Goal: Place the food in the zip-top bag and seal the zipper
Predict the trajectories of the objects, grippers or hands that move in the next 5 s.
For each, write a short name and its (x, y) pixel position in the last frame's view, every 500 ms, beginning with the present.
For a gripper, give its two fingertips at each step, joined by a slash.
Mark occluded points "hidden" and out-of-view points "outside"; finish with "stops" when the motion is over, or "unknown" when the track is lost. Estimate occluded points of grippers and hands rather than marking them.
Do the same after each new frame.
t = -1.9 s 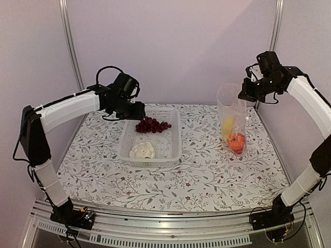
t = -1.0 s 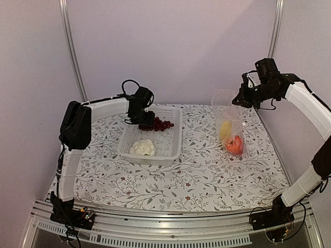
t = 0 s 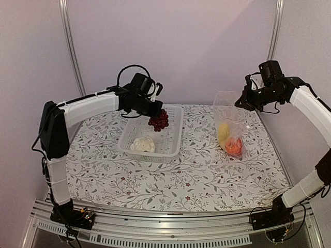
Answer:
bunch of red grapes: (159, 120) (168, 138) (164, 144) (164, 144) (164, 144) (166, 141) (170, 127) (170, 89) (184, 85) (199, 95) (199, 130)
clear zip-top bag: (230, 124) (230, 124) (231, 125) (231, 125) (231, 126) (230, 126) (227, 127) (221, 127) (213, 129) (200, 130) (204, 131)
small orange pumpkin: (233, 146) (233, 146) (232, 146) (232, 147) (232, 147) (231, 147) (230, 147) (229, 148) (222, 149) (201, 153) (208, 154)
yellow toy corn: (223, 134) (223, 134) (223, 134) (222, 134) (222, 135) (222, 135) (221, 135) (218, 135) (209, 138) (191, 140) (195, 139)
red toy fruit: (238, 151) (238, 150) (238, 150) (238, 150) (238, 150) (238, 150) (237, 149) (235, 148) (229, 149) (209, 156) (216, 157)
robot's left gripper: (161, 113)/(161, 113) (170, 127)/(174, 128) (158, 130)/(165, 131) (163, 146)/(171, 148) (164, 146)/(169, 147) (167, 141)/(167, 141) (169, 99)/(169, 99) (172, 46)/(172, 46) (187, 31)/(187, 31) (204, 48)/(204, 48) (196, 78)/(206, 79)
robot's right gripper: (236, 105)/(236, 105) (234, 108)/(234, 108) (237, 107)/(237, 107) (236, 108)/(236, 108) (236, 108)/(236, 108) (235, 108)/(236, 108) (230, 109)/(230, 109) (223, 110)/(223, 110) (209, 110)/(209, 110) (204, 106)/(204, 106) (209, 106)/(209, 106)

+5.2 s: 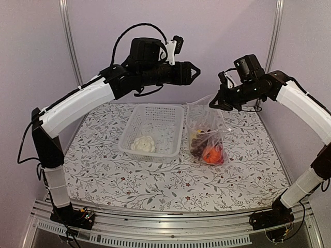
bunch of red grapes: (200, 144) (200, 144) (200, 138) (202, 126) (196, 130) stops
white cauliflower: (143, 145) (143, 145) (143, 145) (143, 145) (143, 145) (143, 145) (143, 145) (143, 145) (143, 145) (147, 142) (154, 138)
clear zip-top bag: (206, 131) (206, 131) (207, 125) (209, 114) (203, 120) stops
small orange pumpkin: (212, 154) (211, 155) (209, 149) (205, 139) (201, 142) stops
yellow toy corn: (197, 138) (196, 138) (195, 132) (192, 122) (189, 127) stops
red toy fruit: (219, 157) (219, 157) (215, 152) (208, 142) (207, 145) stops
robot's left gripper: (187, 71)/(200, 72) (176, 100)/(188, 100) (192, 112)/(192, 112) (204, 90)/(206, 90) (177, 101)/(190, 102) (139, 117)/(154, 122) (132, 136)/(141, 138) (135, 143)/(148, 144) (130, 146)/(144, 144) (135, 146)/(149, 142) (145, 131)/(161, 130)
robot's right gripper: (210, 106)/(210, 106) (211, 106)/(211, 106) (212, 104)/(213, 104) (226, 100)/(226, 100) (214, 104)/(214, 104) (211, 103)/(211, 103) (211, 105)/(211, 105) stops

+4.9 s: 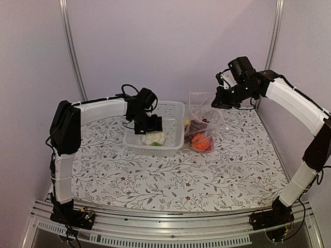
white plastic basket: (156, 129) (156, 129) (153, 130) (145, 132) (134, 133) (134, 133) (134, 133) stops
white cauliflower: (154, 138) (154, 137) (151, 138) (142, 141) (132, 143) (132, 143) (139, 130) (150, 107) (162, 85) (184, 87) (200, 104)
robot's left gripper: (146, 133)/(162, 131) (152, 126)/(163, 127) (156, 129)/(169, 131) (145, 134)/(161, 142) (134, 133)/(149, 144) (127, 135)/(144, 145) (126, 138)/(141, 147) (128, 127)/(138, 131) (146, 92)/(156, 92) (186, 80)/(191, 80) (197, 105)/(203, 106)

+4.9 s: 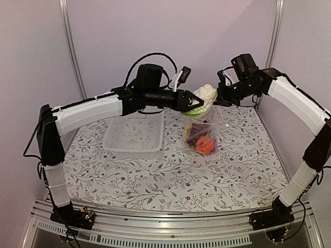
bunch of red grapes: (198, 133) (198, 134) (203, 134) (204, 142) (200, 156) (198, 160) (197, 158) (196, 155) (194, 159) stops
white cauliflower: (201, 101) (197, 111) (196, 106) (200, 131) (193, 146) (190, 151) (191, 147) (193, 139) (196, 142) (194, 140) (193, 139)
clear zip-top bag: (203, 125) (202, 125) (204, 127) (205, 128) (200, 138) (198, 141) (199, 141) (200, 140) (198, 144) stops
small orange pumpkin: (205, 144) (204, 144) (203, 145) (209, 148) (205, 162) (203, 166) (205, 163) (211, 158) (208, 164) (206, 163) (205, 162)
yellow toy corn: (189, 131) (189, 132) (197, 137) (199, 141) (191, 154) (189, 158) (188, 160) (187, 163) (184, 166) stops
red toy fruit: (211, 148) (211, 148) (214, 150) (219, 149) (213, 164) (210, 168) (211, 167) (214, 164) (211, 173) stops
robot's left gripper: (197, 102)/(203, 103) (192, 111)/(199, 113) (185, 105)/(202, 107) (171, 86)/(187, 90) (187, 113)/(192, 135) (195, 130)/(196, 150) (195, 141)/(196, 148) (198, 130)/(198, 130) (194, 133)/(194, 133) (191, 129)/(191, 129) (191, 127)/(191, 127)
robot's right gripper: (211, 102)/(211, 102) (212, 102)/(212, 102) (210, 102)/(210, 102) (209, 103)/(209, 103) (204, 111)/(204, 111) (200, 114)/(200, 114) (199, 114)/(199, 114) (197, 100)/(203, 103) (214, 118)/(218, 119) (221, 120)/(223, 117) (215, 123)/(216, 121)

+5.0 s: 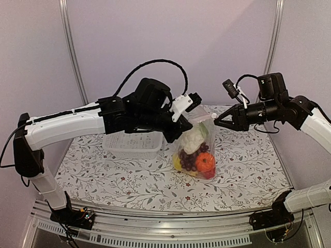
bunch of red grapes: (192, 158) (192, 157) (191, 157) (198, 168) (197, 170) (190, 175) (196, 170) (193, 174) (195, 169) (199, 174) (207, 164)
white cauliflower: (193, 138) (193, 138) (193, 138) (200, 147) (195, 150) (185, 154) (191, 150) (187, 154) (187, 152) (188, 156) (196, 149)
clear zip-top bag: (195, 144) (195, 143) (194, 143) (198, 150) (192, 154) (186, 155) (191, 152) (187, 154) (187, 152) (189, 153) (200, 144)
small orange pumpkin: (205, 162) (205, 161) (204, 162) (209, 175) (209, 176) (206, 178) (212, 173) (211, 174) (212, 168) (213, 169) (219, 155)
yellow toy corn: (183, 165) (183, 165) (182, 166) (191, 179) (189, 182) (185, 189) (192, 183) (191, 188) (193, 182) (194, 187) (201, 177)
red toy fruit: (208, 172) (208, 172) (207, 172) (214, 189) (217, 189) (215, 189) (221, 184) (220, 184) (220, 175) (221, 175) (225, 161)
robot's left gripper: (191, 127)/(191, 127) (191, 126)/(191, 126) (190, 124)/(190, 125) (188, 92)/(198, 107) (202, 104)/(206, 116) (203, 110)/(205, 114) (201, 112)/(202, 115) (203, 114)/(204, 117) (203, 114)/(204, 116) (197, 120)/(198, 121) (183, 130)/(183, 131)
robot's right gripper: (215, 122)/(216, 120) (213, 119)/(215, 117) (211, 120)/(211, 120) (209, 121)/(209, 121) (204, 125)/(204, 125) (203, 122)/(203, 122) (204, 121)/(204, 121) (204, 121)/(204, 121) (204, 120)/(204, 120) (207, 120)/(207, 120) (220, 109)/(220, 109)

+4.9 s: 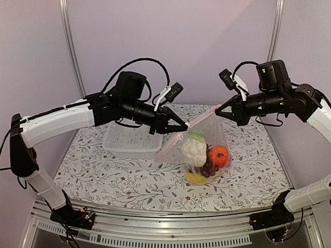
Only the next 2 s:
bunch of red grapes: (206, 164) (210, 164) (213, 165) (210, 164) (213, 137)
white cauliflower: (194, 149) (200, 149) (204, 148) (204, 146) (207, 121)
clear zip-top bag: (199, 145) (204, 144) (208, 143) (206, 141) (211, 120)
small orange pumpkin: (218, 156) (223, 155) (226, 155) (225, 157) (226, 132)
yellow toy corn: (200, 177) (204, 176) (207, 176) (204, 175) (207, 147)
red toy fruit: (224, 161) (227, 161) (229, 162) (229, 164) (231, 138)
robot's left gripper: (186, 127)/(186, 128) (172, 140)/(172, 141) (166, 142)/(167, 143) (164, 132)/(165, 133) (179, 101)/(180, 102)
robot's right gripper: (217, 111)/(217, 111) (227, 107)/(227, 107) (229, 109)/(229, 109) (232, 109)/(232, 109) (230, 89)/(230, 89)

